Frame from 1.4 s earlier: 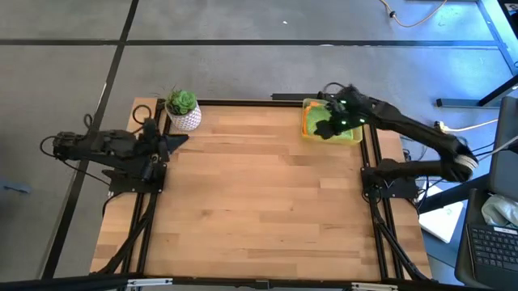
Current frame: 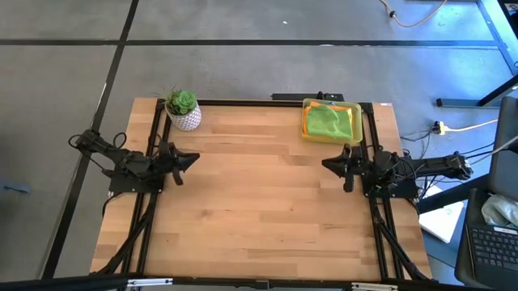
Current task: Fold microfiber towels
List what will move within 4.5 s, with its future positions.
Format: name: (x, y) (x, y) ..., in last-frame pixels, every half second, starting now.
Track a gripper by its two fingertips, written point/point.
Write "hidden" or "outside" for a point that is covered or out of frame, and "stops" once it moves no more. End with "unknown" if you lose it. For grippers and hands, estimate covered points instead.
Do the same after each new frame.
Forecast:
robot's left gripper: (201, 156)/(201, 156) (200, 155)/(200, 156) (192, 185)/(192, 186) (206, 173)/(206, 174) stops
robot's right gripper: (322, 163)/(322, 161) (323, 162)/(323, 159) (323, 157)/(324, 155) (322, 171)/(321, 168) stops

